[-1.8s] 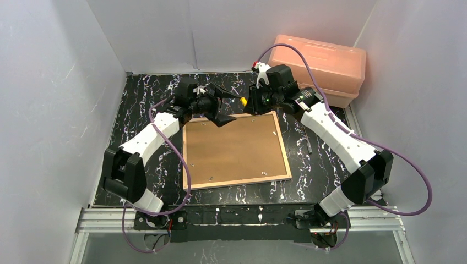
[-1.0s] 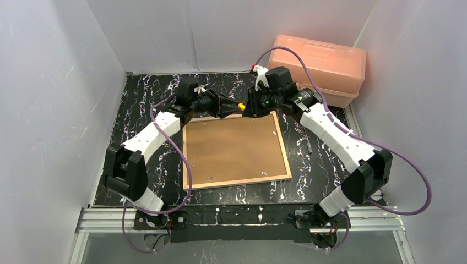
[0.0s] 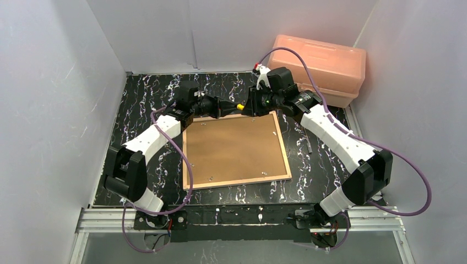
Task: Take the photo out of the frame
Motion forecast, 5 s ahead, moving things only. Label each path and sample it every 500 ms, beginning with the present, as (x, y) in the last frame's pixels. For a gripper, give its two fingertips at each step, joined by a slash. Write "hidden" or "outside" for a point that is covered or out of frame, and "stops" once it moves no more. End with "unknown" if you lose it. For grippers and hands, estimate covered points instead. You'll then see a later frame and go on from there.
yellow-handled screwdriver: (241, 107) (242, 109) (239, 106) (238, 103) (239, 103) (257, 110) (267, 116) (273, 119) (274, 122) stops
robot's left gripper: (239, 107)/(239, 105) (238, 109)/(238, 106) (237, 106)/(237, 104) (237, 104)/(237, 102) (238, 104)/(237, 101) (223, 116)/(225, 99) (189, 131)/(203, 123) (182, 146)/(196, 141) (180, 150)/(194, 145) (180, 152)/(191, 149) (180, 153)/(189, 150)
robot's right gripper: (242, 112)/(245, 111) (234, 102)/(250, 101) (238, 100)/(248, 100) (238, 103)/(244, 103) (241, 103)/(244, 103) (257, 108)/(261, 108) (268, 116)/(271, 115) (272, 119)/(275, 118) (274, 121)/(277, 120) stops

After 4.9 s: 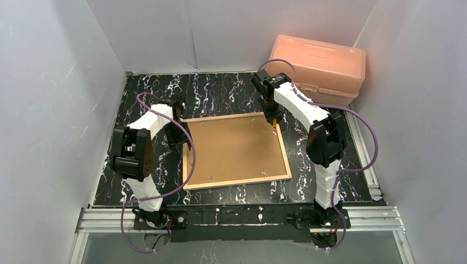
yellow-handled screwdriver: (274, 124) (275, 125) (275, 125) (276, 126) (276, 126) (277, 126) (277, 126) (277, 125) (286, 120) (291, 120) (292, 131)
robot's right gripper: (274, 123)/(277, 122) (274, 124)/(278, 123) (274, 126)/(277, 125) (275, 126)/(278, 125) (276, 127)/(280, 126) (276, 128)/(279, 127) (275, 128)/(278, 127) (274, 128)/(277, 127) (271, 125)/(274, 125) (292, 119)/(296, 120) (289, 128)/(294, 130)

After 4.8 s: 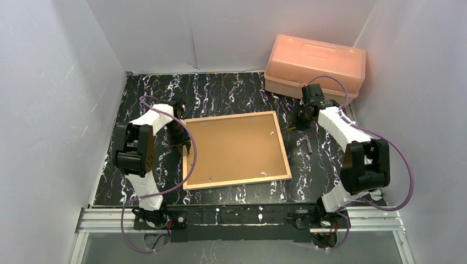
wooden picture frame: (234, 148) (234, 148) (234, 148) (234, 148) (234, 146) (233, 136) (233, 133) (233, 133) (233, 133) (235, 134) (237, 136)
brown backing board: (234, 148) (234, 148) (234, 148) (234, 148) (234, 146) (233, 136) (233, 133) (233, 133) (233, 133) (235, 134) (237, 136)
yellow-handled screwdriver: (292, 128) (291, 135) (290, 142) (289, 148) (289, 148) hidden (289, 145) stops
robot's left gripper: (183, 155)/(188, 153) (183, 155)/(188, 153) (180, 156)/(187, 154) (181, 157)/(189, 155) (184, 155)/(186, 154) (185, 138)/(187, 137) stops
robot's right gripper: (289, 127)/(292, 128) (286, 131)/(300, 135) (284, 131)/(295, 135) (268, 133)/(279, 132) (256, 131)/(267, 127) (223, 158)/(229, 146) (219, 167)/(221, 155) (215, 168)/(216, 161) (221, 169)/(222, 160) (225, 166)/(225, 162) (225, 167)/(225, 166)

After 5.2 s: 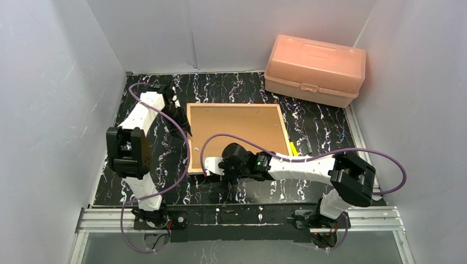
wooden picture frame: (238, 137) (241, 137) (241, 135) (240, 134) (238, 133) (233, 129) (225, 120) (217, 114) (211, 112) (205, 110) (208, 108)
brown backing board: (238, 137) (241, 137) (241, 135) (240, 134) (238, 133) (233, 129) (225, 120) (217, 114) (211, 112) (205, 109) (208, 107)
yellow-handled screwdriver: (293, 147) (297, 147) (302, 147) (304, 147) (304, 147) (304, 147) (304, 147) (304, 147) (304, 147) (304, 147) hidden
robot's left gripper: (184, 139)/(191, 135) (179, 153)/(195, 139) (186, 156)/(198, 142) (189, 153)/(197, 144) (186, 160)/(198, 146) (191, 147)/(194, 143) (188, 137)/(191, 133) (181, 130)/(184, 126) (178, 125)/(181, 122) (172, 112)/(175, 109) (175, 107)/(179, 105)
robot's right gripper: (226, 168)/(226, 168) (228, 169)/(228, 169) (226, 165)/(226, 165) (225, 164)/(225, 164) (222, 162)/(222, 162) (221, 160)/(221, 159) (208, 151)/(213, 132) (207, 136)/(218, 116) (220, 107)/(228, 102) (229, 109)/(231, 108) (235, 112)/(235, 112)

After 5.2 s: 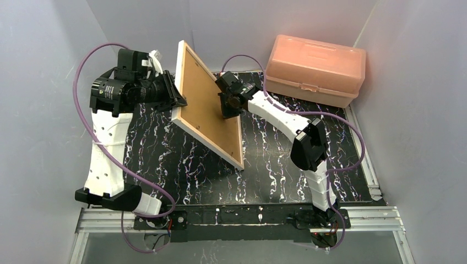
wooden picture frame: (209, 107) (216, 104) (227, 103) (236, 106) (240, 104) (244, 102) (244, 101) (246, 100) (241, 102) (234, 104) (234, 104)
brown backing board: (209, 106) (217, 103) (229, 102) (238, 105) (245, 102) (252, 97) (255, 95) (254, 95) (254, 96) (251, 97) (242, 99)
printed photo: hidden hidden hidden (236, 106) (242, 104) (250, 98) (253, 96) (253, 96) (252, 97) (250, 97) (240, 100)
robot's left gripper: (182, 104)/(187, 102) (196, 98)/(201, 97) (223, 95)/(236, 90) (235, 95)/(246, 88) (247, 87)/(258, 79) (257, 84)/(269, 74) (259, 87)/(271, 75) (263, 84)/(277, 71) (264, 80)/(277, 63) (251, 86)/(265, 65) (249, 85)/(264, 64)
robot's right gripper: (227, 117)/(227, 117) (230, 117)/(230, 117) (235, 123)/(235, 123) (236, 118)/(236, 118) (243, 123)/(243, 123) (244, 118)/(244, 118) (241, 113)/(241, 113) (242, 115)/(242, 115) (243, 115)/(243, 115) (241, 115)/(241, 115) (237, 115)/(237, 115)

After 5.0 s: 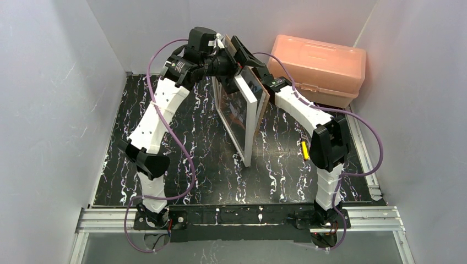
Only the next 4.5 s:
wooden picture frame: (233, 104) (230, 105) (226, 105) (220, 106) (220, 106) (218, 106) (219, 106) (235, 102) (241, 101) (202, 127)
brown backing board: (241, 99) (235, 100) (228, 102) (221, 103) (222, 104) (222, 102) (226, 101) (246, 98) (250, 102) (211, 126)
printed photo: (239, 100) (233, 102) (228, 103) hidden hidden (222, 102) (224, 101) (244, 99) (248, 102) (207, 127)
robot's left gripper: (249, 86)/(264, 65) (237, 94)/(253, 72) (231, 97)/(247, 74) (216, 104)/(232, 81) (215, 104)/(233, 82) (214, 100)/(231, 78) (222, 90)/(237, 66) (244, 84)/(256, 60) (262, 69)/(270, 44) (249, 95)/(261, 72)
robot's right gripper: (237, 115)/(237, 115) (235, 111)/(235, 111) (231, 108)/(232, 108) (227, 105)/(229, 105) (228, 111)/(230, 111) (226, 121)/(228, 121) (229, 119)/(230, 119) (238, 109)/(239, 109) (250, 100)/(251, 100) (248, 111)/(248, 111)

